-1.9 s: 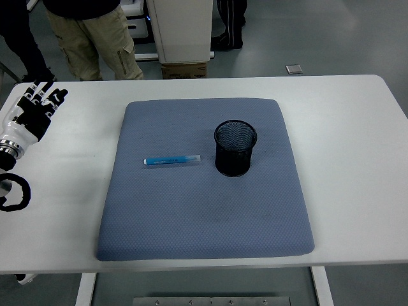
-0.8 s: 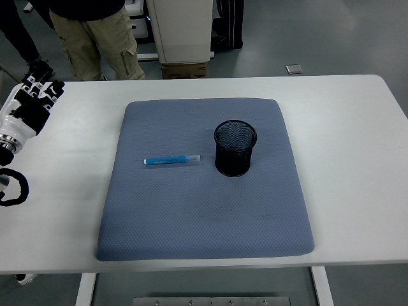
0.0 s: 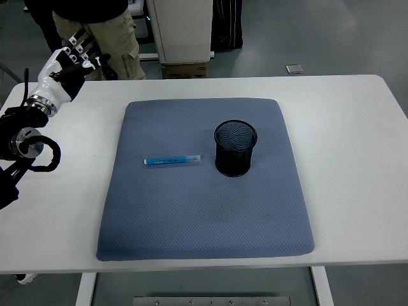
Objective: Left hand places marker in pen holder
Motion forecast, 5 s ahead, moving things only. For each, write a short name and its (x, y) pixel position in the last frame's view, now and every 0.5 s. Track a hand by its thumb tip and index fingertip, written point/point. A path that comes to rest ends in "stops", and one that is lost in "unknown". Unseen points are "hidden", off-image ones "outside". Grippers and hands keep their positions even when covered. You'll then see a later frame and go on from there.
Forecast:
black and white robot hand: (108, 56)/(93, 36) (158, 88)/(150, 52) (184, 125)/(190, 79) (179, 154)/(201, 109) (173, 169)/(201, 129) (165, 175)/(196, 136) (164, 174)/(194, 136) (162, 178)/(196, 141) (159, 178)/(194, 143) (162, 182)/(198, 148) (165, 184)/(201, 151)

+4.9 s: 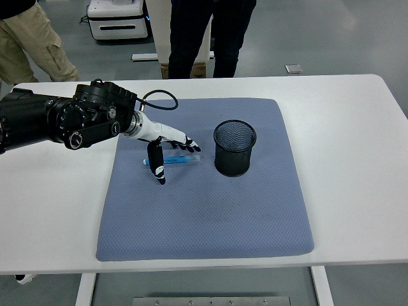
blue marker: (172, 160) (172, 160) (170, 161) (169, 161) (169, 163) (168, 165) (168, 167) (167, 169) stops
black and white robot hand: (164, 184)/(200, 151) (167, 183)/(202, 152) (167, 181)/(200, 156) (163, 177)/(192, 158) (166, 176)/(190, 161) (169, 175)/(189, 164) (169, 174)/(185, 167) (168, 173)/(182, 170) (168, 173)/(180, 171) (168, 173)/(181, 172) (168, 175)/(182, 174)

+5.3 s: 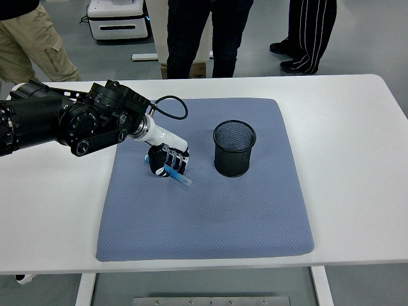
blue marker: (168, 171) (167, 170) (166, 165) (166, 162) (167, 159) (168, 158) (168, 154) (170, 152) (170, 151) (170, 144) (171, 131)
black and white robot hand: (168, 175)/(180, 174) (166, 173)/(178, 173) (165, 168)/(177, 168) (166, 165)/(177, 164) (166, 162)/(178, 161) (167, 161)/(179, 160) (168, 158)/(179, 156) (170, 156)/(180, 154) (171, 155)/(180, 152) (172, 147)/(180, 144) (173, 134)/(181, 130)

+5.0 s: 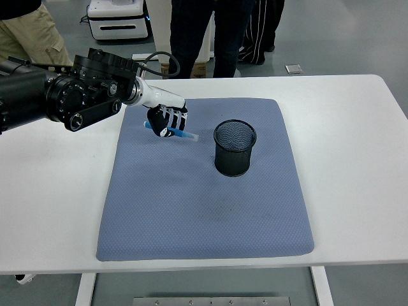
blue marker: (171, 131) (178, 118) (195, 112) (219, 113) (247, 116) (262, 121) (253, 136) (231, 145) (236, 144) stops
black and white robot hand: (173, 135)/(181, 131) (179, 120)/(188, 117) (196, 115)/(204, 110) (219, 116)/(228, 110) (247, 119)/(256, 111) (263, 123)/(271, 115) (263, 130)/(280, 111) (243, 124)/(264, 78) (175, 81)/(176, 29) (118, 77)/(99, 41) (85, 94)/(59, 64)

